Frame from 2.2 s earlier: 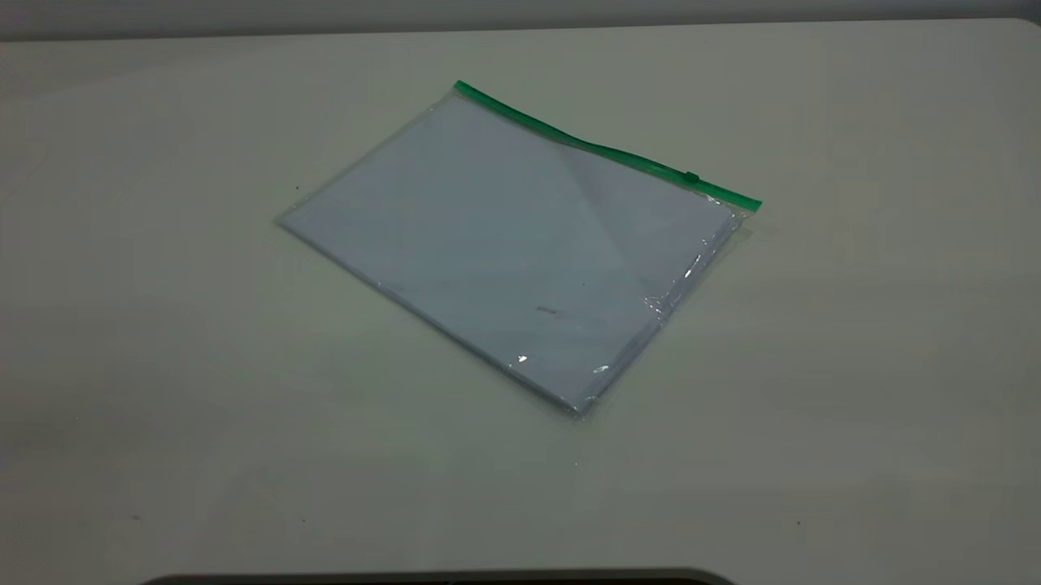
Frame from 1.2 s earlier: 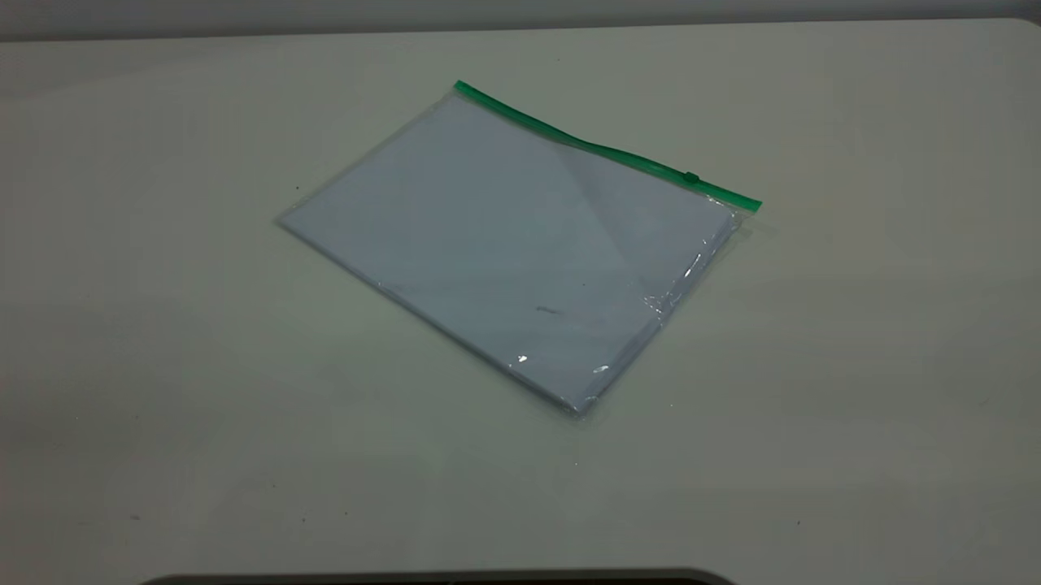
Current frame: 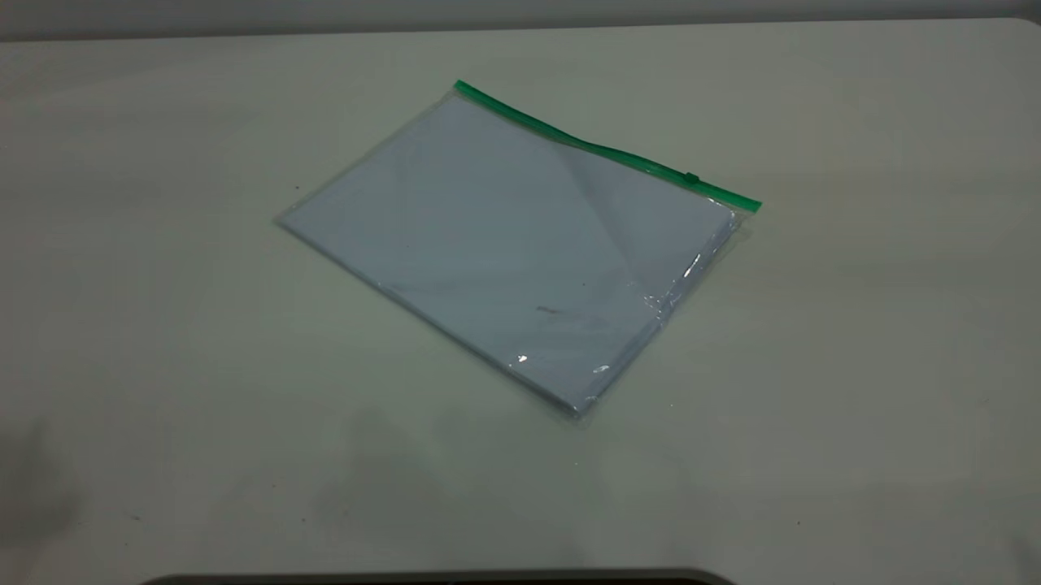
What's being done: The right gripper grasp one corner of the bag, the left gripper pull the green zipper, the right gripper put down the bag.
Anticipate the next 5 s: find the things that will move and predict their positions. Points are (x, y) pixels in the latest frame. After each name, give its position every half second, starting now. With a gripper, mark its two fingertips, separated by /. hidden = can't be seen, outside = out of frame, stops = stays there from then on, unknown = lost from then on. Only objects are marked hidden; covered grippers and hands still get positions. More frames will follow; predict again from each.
clear document bag with green zipper: (519, 240) (519, 240) (519, 240) (519, 240) (519, 240) (519, 240) (519, 240) (519, 240) (517, 240) (509, 232) (514, 204)
robot's right gripper: outside outside (940, 130)/(1024, 132) (762, 186)/(822, 191) (762, 167)/(810, 181) (737, 215)/(778, 226) (718, 214)/(756, 223) (697, 220)/(730, 231) (699, 222)/(717, 229) (681, 224)/(683, 225) (683, 114)/(685, 114)

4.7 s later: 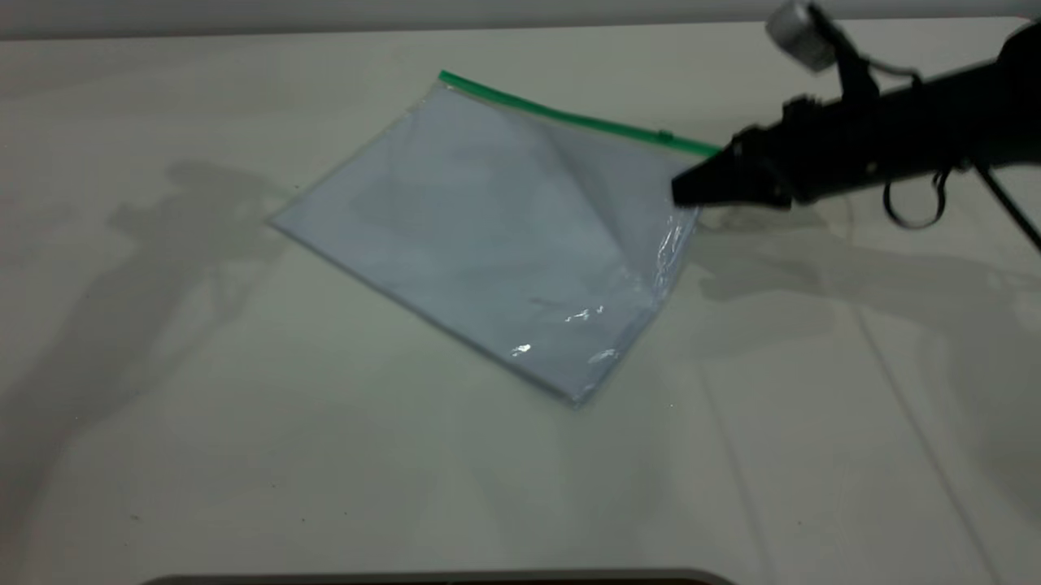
clear document bag with green zipper: (506, 224) (520, 188) (514, 200) (516, 205) (504, 223) (488, 229) (481, 232) (481, 232) (487, 231) (517, 217) (538, 211)
robot's left gripper: outside outside outside (434, 19)/(467, 40) (497, 7)/(499, 43) (564, 59)/(555, 102) (589, 64)/(580, 106) (602, 83)/(599, 104) (589, 97)/(587, 107) (540, 90)/(539, 98) (553, 71)/(552, 78)
robot's right gripper: (680, 189)/(682, 189) (661, 102)/(663, 102) (647, 122)/(649, 121) (649, 130)/(651, 129) (633, 156)/(635, 155) (618, 152)/(620, 151) (616, 152)/(618, 151) (615, 152)/(617, 151) (616, 151)/(618, 150) (678, 111)/(680, 110) (687, 114)/(689, 113)

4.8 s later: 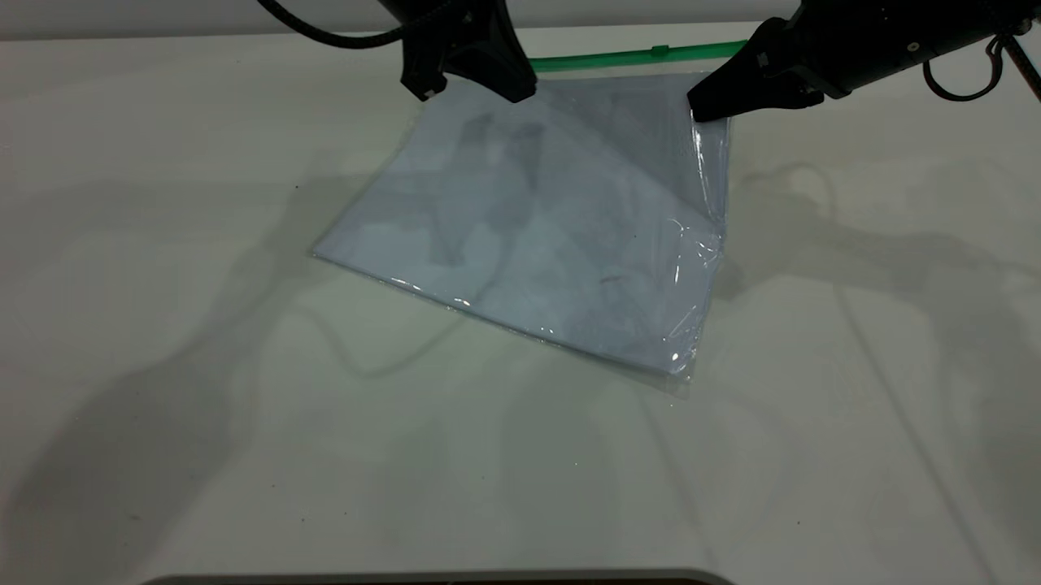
clear document bag with green zipper: (550, 205) (514, 225) (496, 236) (501, 233) (516, 228) (538, 227) (554, 226) (563, 227) (574, 229) (584, 232) (586, 242)
robot's left gripper: (529, 87)/(529, 90) (591, 49)/(585, 84) (626, 54)/(616, 101) (617, 85)/(615, 90) (599, 75)/(598, 80) (554, 73)/(553, 77) (486, 96)/(485, 99) (417, 101)/(417, 104) (374, 124)/(374, 127) (358, 126)/(356, 137) (365, 113)/(368, 141)
robot's right gripper: (696, 105)/(698, 105) (636, 142)/(638, 141) (628, 140)/(629, 140) (627, 138)/(629, 137) (638, 105)/(639, 104) (688, 89)/(690, 88) (712, 86)/(714, 86) (721, 84)/(723, 84) (721, 84)/(723, 84) (732, 83)/(734, 83) (725, 81)/(745, 78)

